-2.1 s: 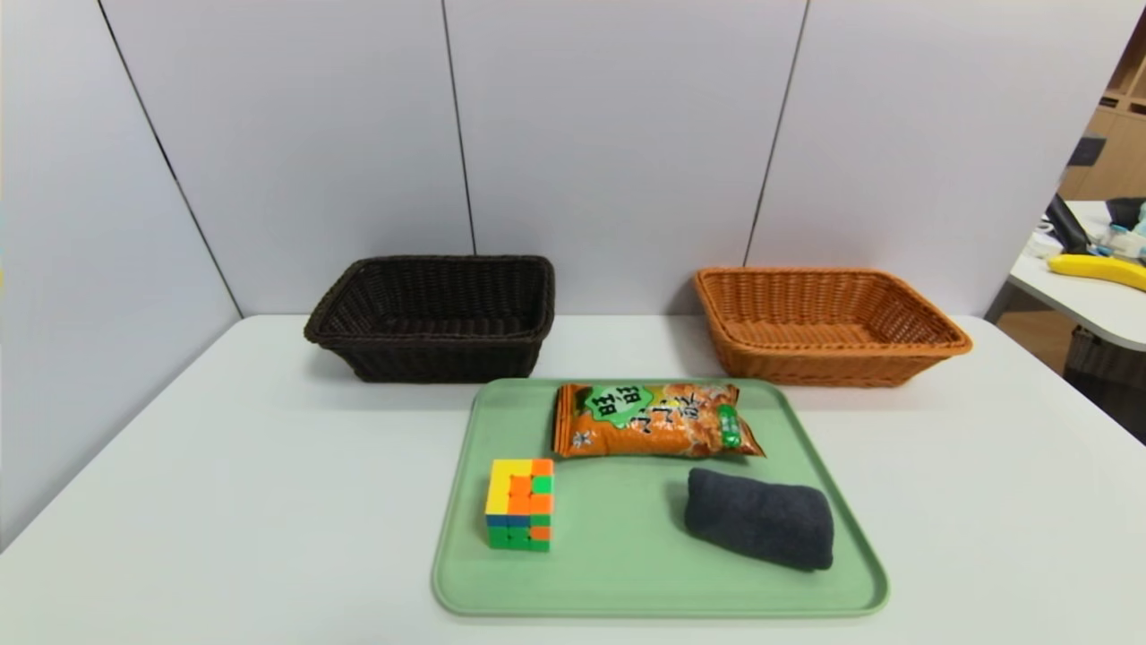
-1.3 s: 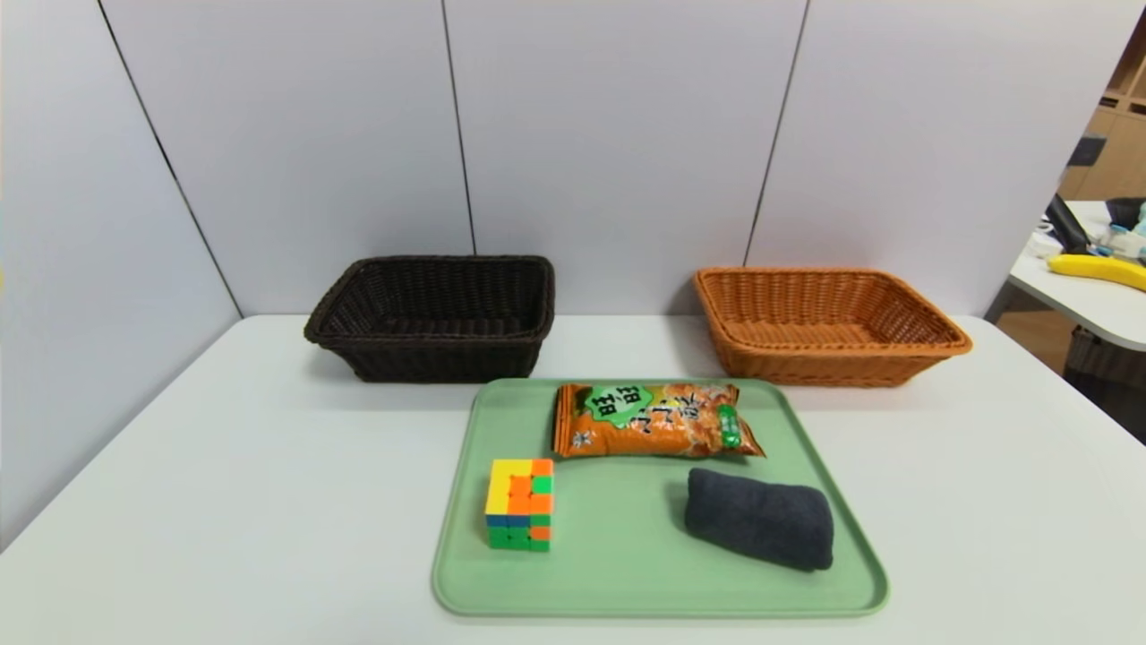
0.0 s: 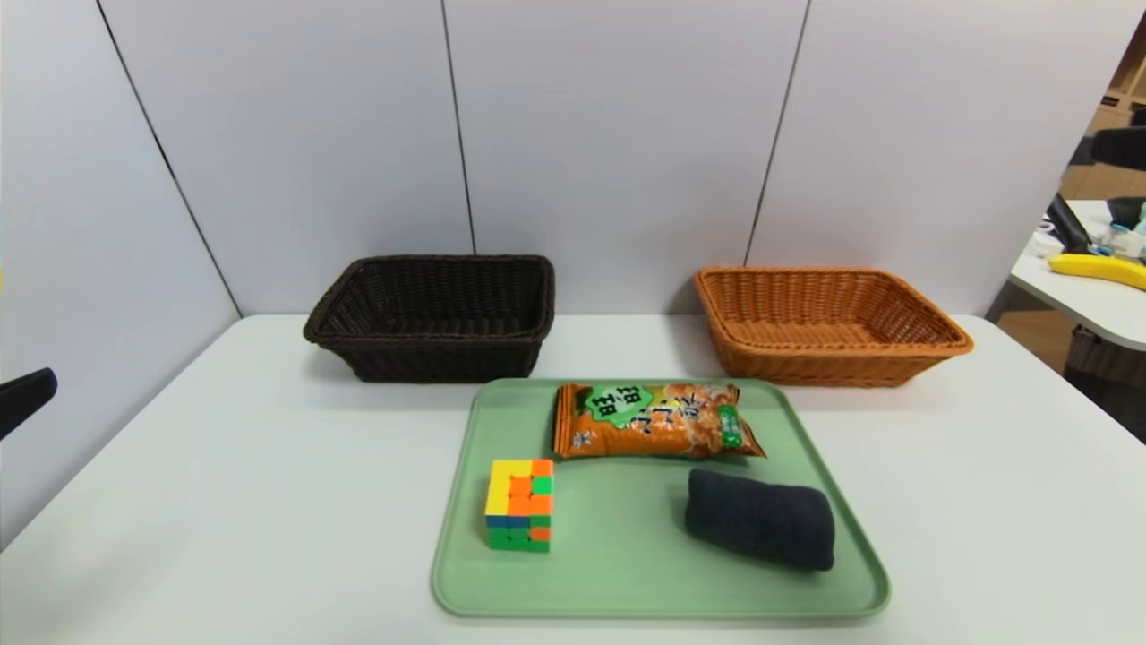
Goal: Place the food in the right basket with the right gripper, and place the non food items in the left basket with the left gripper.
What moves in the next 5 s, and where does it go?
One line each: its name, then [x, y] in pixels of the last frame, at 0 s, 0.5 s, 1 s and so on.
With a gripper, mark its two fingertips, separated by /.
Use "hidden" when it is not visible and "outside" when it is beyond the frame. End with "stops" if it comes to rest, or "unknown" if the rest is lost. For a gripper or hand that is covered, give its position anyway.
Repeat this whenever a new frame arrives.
robot's left gripper: outside/[47, 383] outside/[82, 419] outside/[104, 464] outside/[111, 484] outside/[117, 499] [3, 481]/[128, 514] stops
robot's right gripper: [1079, 150]/[1124, 126] [750, 268]/[825, 220] [591, 306]/[685, 292] [550, 286]/[636, 349] [622, 292]/[671, 381] [651, 327]/[688, 412] [639, 359]/[675, 440] [637, 374]/[673, 453] [637, 384]/[672, 460] stops

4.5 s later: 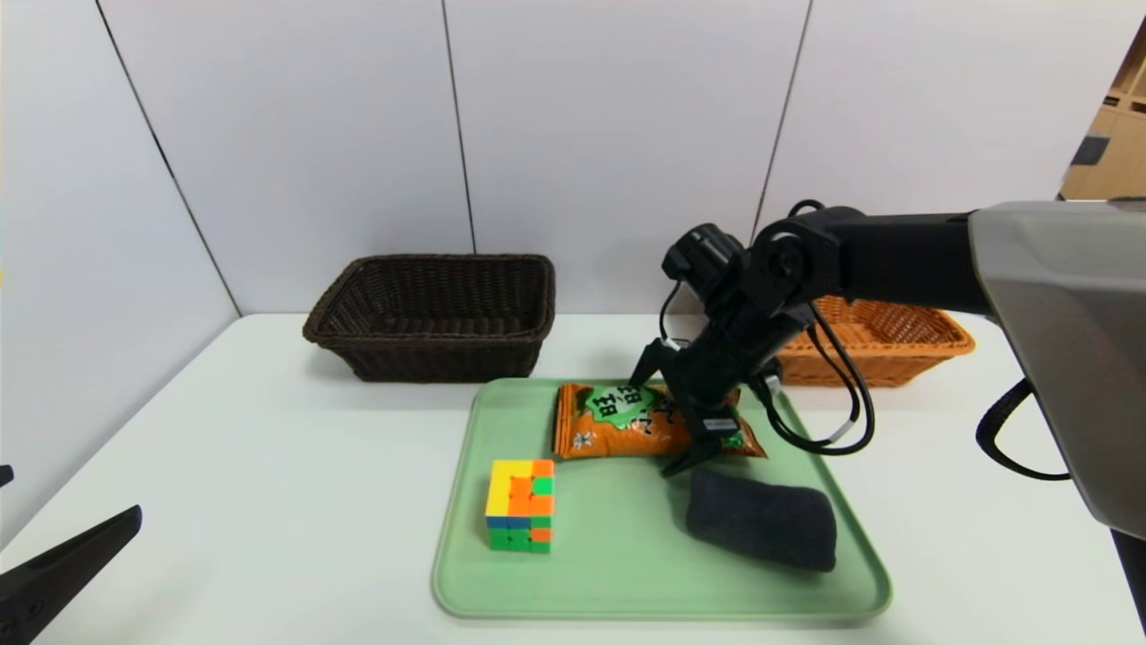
orange snack bag: [654, 419] [652, 421] [650, 423] [645, 425] [633, 418] [639, 395] [687, 345] [775, 261] [844, 190] [851, 209] [859, 228]
robot's left gripper: [11, 485]/[135, 518] [11, 485]/[135, 518] [16, 489]/[138, 523] [24, 488]/[145, 522] [35, 507]/[154, 541] [34, 512]/[153, 546] [35, 515]/[155, 549] [38, 523]/[157, 558] stops
robot's right gripper: [637, 387]/[672, 464] [636, 389]/[671, 465] [640, 390]/[674, 465] [648, 407]/[666, 446] [639, 406]/[647, 422] [639, 381]/[651, 398] [701, 327]/[716, 341] [774, 228]/[788, 240] [862, 165]/[872, 178] [878, 201]/[892, 211] [864, 218]/[880, 224]

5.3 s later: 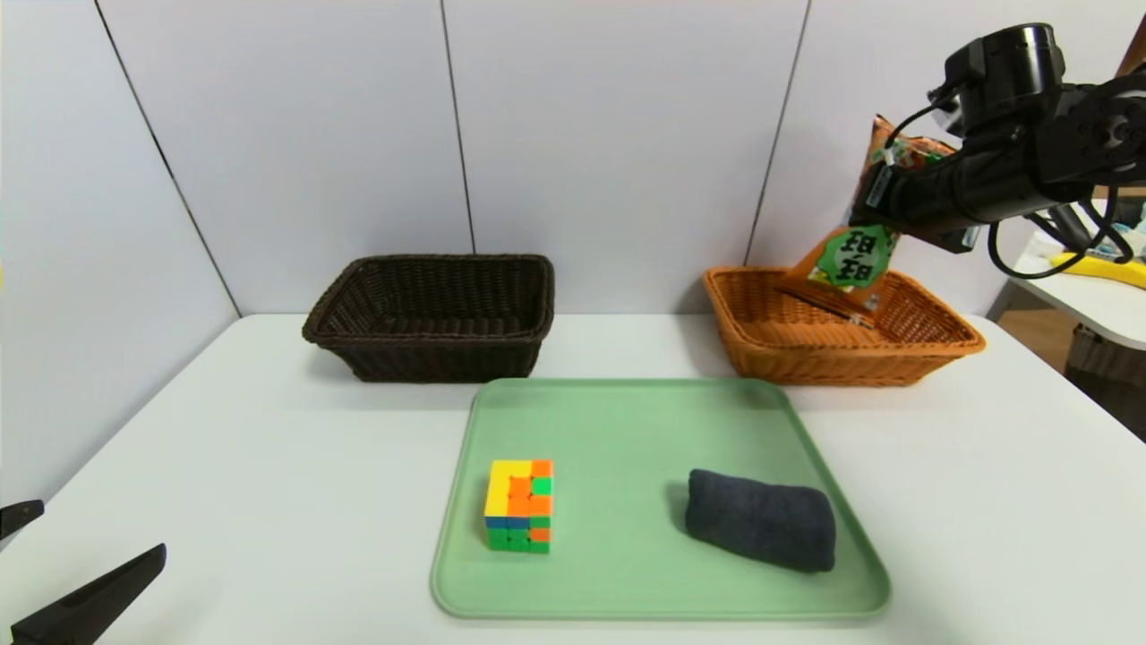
orange snack bag: [863, 238] [847, 244] [836, 258] [831, 291] [828, 310] stops
robot's left gripper: [42, 519]/[160, 556] [43, 521]/[160, 558] [45, 524]/[162, 561] [46, 524]/[163, 561] [44, 518]/[161, 555] [58, 480]/[173, 517] [119, 455]/[222, 503] [258, 435]/[349, 486] [342, 393]/[438, 429] [402, 406]/[500, 443] [439, 429]/[548, 456]
robot's right gripper: [859, 221]/[874, 226] [845, 222]/[858, 230] [840, 248]/[851, 257] [827, 239]/[859, 269] [824, 218]/[878, 258] [814, 241]/[895, 258] [824, 261]/[914, 263] [846, 282]/[941, 283] [863, 289]/[962, 293] [870, 296]/[970, 302] [884, 307]/[985, 314]

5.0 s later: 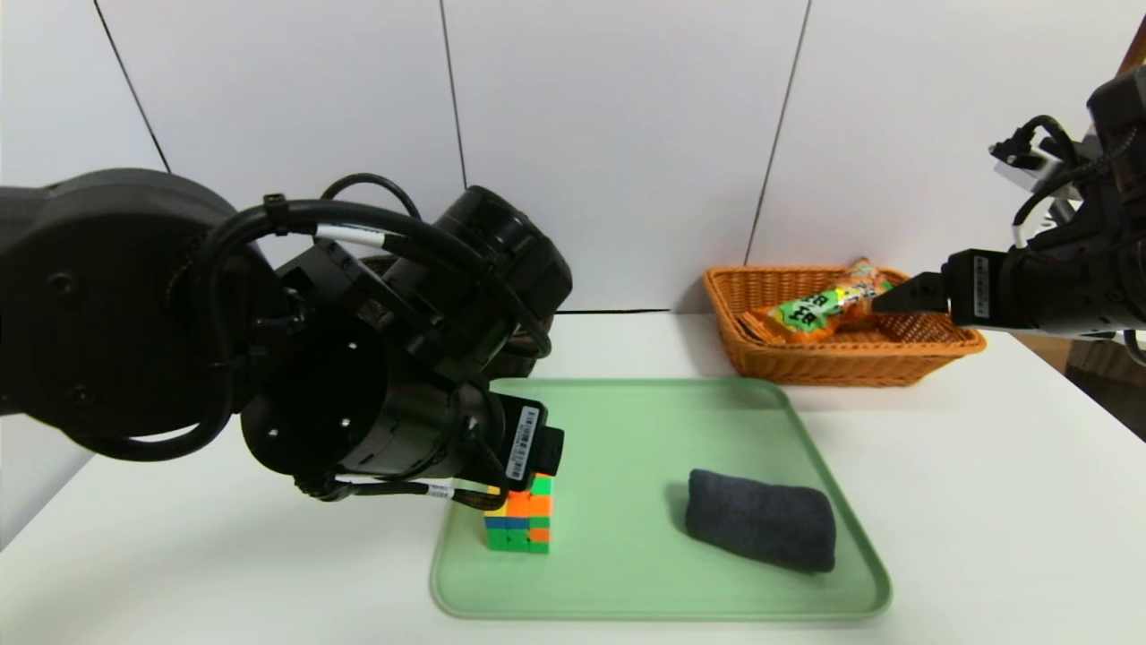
Rubik's cube: [519, 505] [519, 505] [519, 505] [519, 505] [519, 505] [519, 505] [519, 505] [517, 505] [512, 500] [504, 425] [431, 311]
robot's left gripper: [439, 429]/[548, 456] [438, 463]/[558, 481] [460, 478]/[573, 492] [466, 490]/[575, 502] [465, 491]/[568, 499] [472, 501]/[575, 505] [469, 500]/[572, 504] [491, 501]/[548, 503] [477, 513]/[533, 519] [487, 430]/[547, 430] [393, 307]/[452, 309]
robot's right gripper: [884, 307]/[985, 314] [891, 314]/[993, 321] [895, 316]/[999, 326] [898, 316]/[1002, 326] [899, 316]/[1002, 327] [898, 319]/[1002, 330] [898, 321]/[1002, 332] [899, 323]/[1003, 334] [899, 323]/[1003, 334] [902, 333]/[1007, 344] [903, 343]/[1008, 352]

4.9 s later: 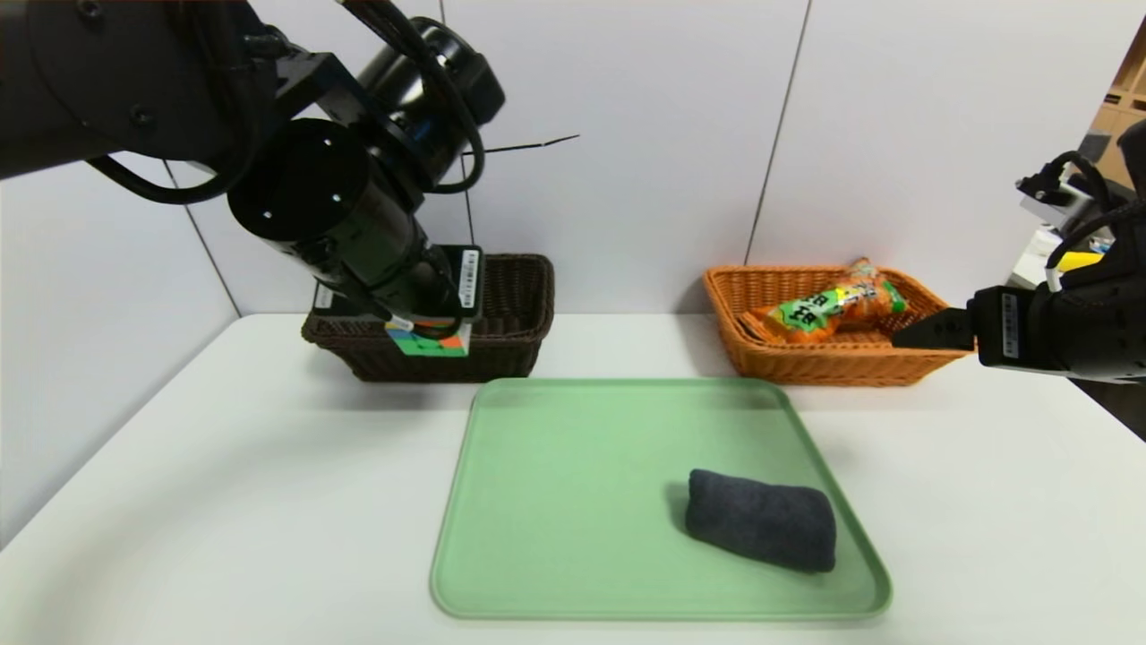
Rubik's cube: [432, 315] [427, 281] [421, 246] [428, 275] [437, 314] [437, 314] [437, 314] [437, 314] hidden hidden [437, 314]
robot's left gripper: [409, 322]/[469, 322] [374, 212]/[424, 220] [395, 227]/[441, 234] [389, 248]/[444, 256] [381, 251]/[453, 260] [407, 266]/[492, 267] [496, 299]/[593, 300] [557, 388]/[661, 365] [625, 453]/[727, 410] [667, 506]/[783, 483] [675, 486]/[797, 497]
robot's right gripper: [904, 342]/[1009, 352] [902, 346]/[1008, 358] [902, 349]/[1007, 361] [898, 352]/[1002, 363] [896, 353]/[999, 365] [893, 358]/[996, 369] [893, 357]/[996, 372] [896, 352]/[999, 372] [900, 360]/[1004, 384] [905, 377]/[1010, 402] [903, 379]/[1008, 405]

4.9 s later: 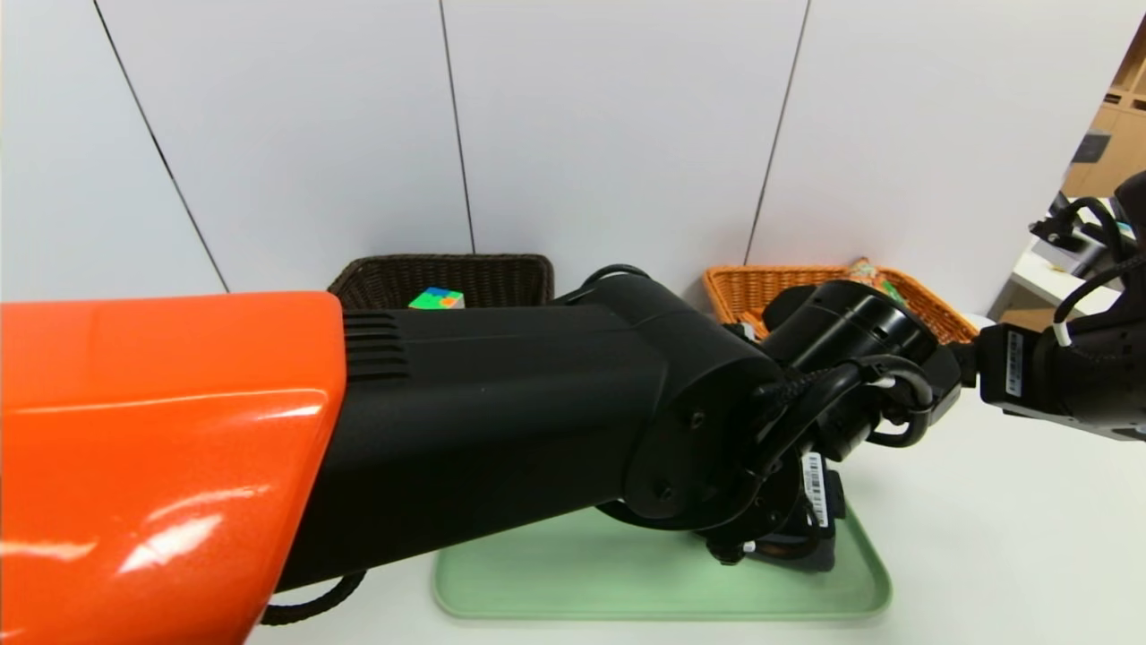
rolled dark gray towel: [761, 520] [761, 520] [761, 520] [761, 520] [761, 520] [761, 520] [761, 520] [765, 517] [765, 516] [776, 495] [742, 432]
robot's left gripper: [675, 487]/[797, 495] [695, 478]/[816, 478] [692, 504]/[802, 467] [740, 553]/[836, 479] [731, 541]/[813, 465] [704, 547]/[786, 482] [709, 540]/[790, 474] [713, 534]/[780, 483] [747, 507]/[750, 505] [753, 497]/[755, 495] [749, 427]/[752, 425]
robot's right gripper: [904, 378]/[1009, 404] [902, 387]/[1007, 412] [902, 400]/[1007, 425] [905, 416]/[1012, 442] [905, 418]/[1012, 447] [902, 422]/[1008, 451] [901, 425]/[1008, 454] [902, 430]/[1009, 460] stops

